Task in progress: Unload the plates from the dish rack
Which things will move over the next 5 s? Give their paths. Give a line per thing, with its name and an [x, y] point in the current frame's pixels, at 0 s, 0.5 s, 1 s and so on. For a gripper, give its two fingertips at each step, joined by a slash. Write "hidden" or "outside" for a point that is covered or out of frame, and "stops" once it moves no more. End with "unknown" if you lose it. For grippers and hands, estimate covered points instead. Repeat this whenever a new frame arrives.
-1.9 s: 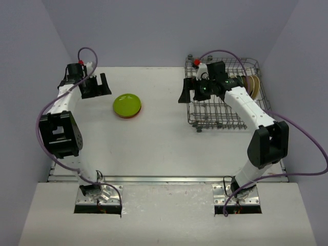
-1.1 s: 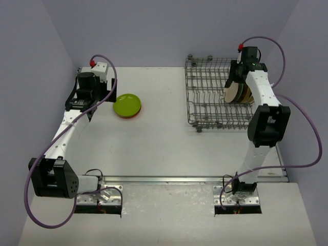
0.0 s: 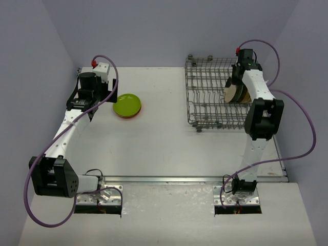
cream plate with dark patch: [231, 90] [228, 77] [197, 82] [168, 106] [159, 115] [158, 117] [153, 116] [125, 104] [124, 104] [126, 104] [127, 104]
robot's left gripper: [97, 89]/[115, 94] [97, 89]/[116, 93] [125, 90]/[137, 95] [138, 99]/[144, 103] [143, 109]/[147, 111] [144, 110]/[145, 111] [141, 110]/[141, 110] [113, 104]/[113, 104] [112, 103]/[113, 103] [100, 101]/[113, 97] [96, 84]/[114, 87]
robot's right gripper: [236, 84]/[236, 84] [239, 75]/[239, 75] [210, 76]/[210, 76] [176, 102]/[176, 102] [167, 109]/[167, 109] [167, 109]/[167, 109] [162, 111]/[171, 107] [176, 100]/[188, 99] [177, 100]/[189, 99] [181, 96]/[195, 94] [233, 74]/[241, 75]

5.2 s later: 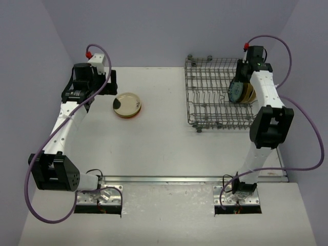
blue patterned plate: [236, 90] [236, 90] [236, 89] [234, 81] [210, 83] [172, 112] [161, 115] [154, 112] [147, 109] [124, 98] [125, 101]
robot's left gripper: [98, 84]/[117, 87] [99, 84]/[118, 87] [100, 85]/[118, 88] [100, 84]/[119, 87] [121, 85]/[134, 88] [140, 100]/[147, 104] [147, 108]/[151, 110] [151, 113]/[151, 113] [135, 105]/[135, 105] [113, 99]/[113, 99] [109, 102]/[117, 99]
robot's right gripper: [238, 80]/[245, 81] [239, 82]/[245, 82] [241, 84]/[242, 84] [246, 77]/[246, 77] [225, 75]/[225, 75] [183, 105]/[183, 105] [173, 111]/[173, 111] [171, 111]/[171, 111] [169, 108]/[182, 104] [184, 97]/[197, 97] [184, 97]/[198, 96]

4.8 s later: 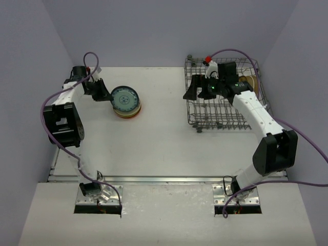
yellow plate with brown rim: [241, 90] [241, 90] [241, 90] [241, 90] [241, 90] [241, 86] [241, 78] [229, 73] [183, 99] [162, 114] [156, 115]
robot's left gripper: [114, 99]/[114, 99] [104, 100]/[116, 97] [100, 81]/[117, 84] [103, 86]/[119, 90] [103, 88]/[119, 91] [103, 88]/[119, 92] [104, 89]/[120, 92] [112, 87]/[129, 91] [131, 91]/[142, 96] [144, 103]/[150, 107] [149, 108]/[149, 108]
robot's right gripper: [184, 97]/[197, 96] [187, 96]/[201, 96] [232, 74]/[244, 75] [242, 77]/[252, 77] [242, 81]/[251, 81] [243, 85]/[248, 85] [250, 78]/[251, 78] [245, 67]/[245, 67] [189, 96]/[189, 96] [170, 108]/[170, 108] [168, 109]/[169, 109]

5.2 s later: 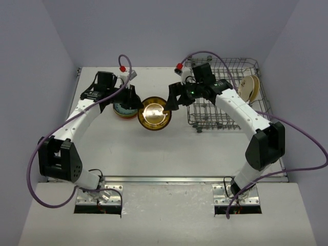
yellow plate with brown rim: [155, 113] [129, 101] [127, 102] stops
cream plate with dark patch: [246, 90] [246, 90] [246, 90] [246, 90] [246, 90] [246, 90] [246, 90] [247, 87] [249, 78] [220, 84] [176, 110]
robot's left gripper: [143, 105]/[143, 105] [113, 99]/[113, 99] [108, 100]/[116, 97] [94, 89]/[109, 90] [104, 93]/[119, 96] [111, 93]/[126, 97] [113, 93]/[127, 97] [113, 93]/[127, 97] [113, 92]/[127, 97] [131, 88]/[145, 95] [147, 97]/[154, 102]
robot's right gripper: [165, 108]/[177, 104] [190, 95]/[204, 94] [191, 97]/[205, 96] [207, 90]/[224, 89] [238, 83]/[248, 84] [247, 84]/[254, 85] [250, 82]/[257, 83] [252, 83]/[253, 83] [260, 73]/[260, 73] [235, 67]/[235, 67] [182, 106]/[182, 106]

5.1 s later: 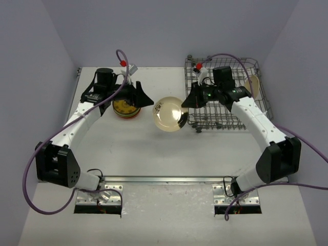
cream plate with dark patch: [171, 114] [160, 109] [145, 101] [125, 97] [126, 102] stops
beige plate with small motifs: [251, 89] [251, 89] [251, 89] [251, 89] [251, 89] [251, 89] [251, 89] [251, 89] [251, 89] [251, 89] [249, 82]
robot's left gripper: [147, 98]/[154, 103] [150, 109]/[152, 111] [133, 100]/[133, 100] [109, 99]/[110, 99] [102, 99]/[115, 96] [105, 82]/[123, 86] [104, 86]/[123, 90] stops
robot's right gripper: [182, 105]/[182, 105] [174, 105]/[174, 105] [176, 99]/[189, 95] [203, 92]/[218, 92] [223, 84]/[241, 85] [258, 78]/[267, 78] [257, 80]/[266, 80] [253, 86]/[261, 87] [255, 82]/[261, 83] [258, 84]/[259, 84] [262, 83]/[262, 83]

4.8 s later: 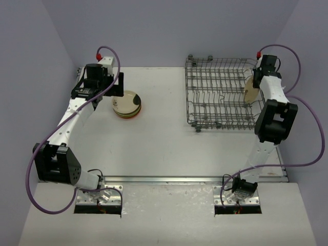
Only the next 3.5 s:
beige plate with small motifs: [252, 90] [244, 69] [184, 96] [164, 109] [148, 99] [120, 100] [124, 102] [126, 102]
robot's left gripper: [105, 86]/[123, 90] [108, 85]/[125, 88] [139, 88]/[147, 93] [152, 99]/[156, 103] [148, 98]/[148, 98] [111, 98]/[111, 98] [107, 102]/[118, 97] [96, 85]/[114, 88]
robot's right gripper: [259, 86]/[259, 86] [259, 69]/[259, 69] [198, 88]/[198, 88] [175, 103]/[175, 103] [171, 102]/[181, 99] [201, 95]/[212, 97] [200, 95]/[212, 97] [211, 101]/[227, 101]

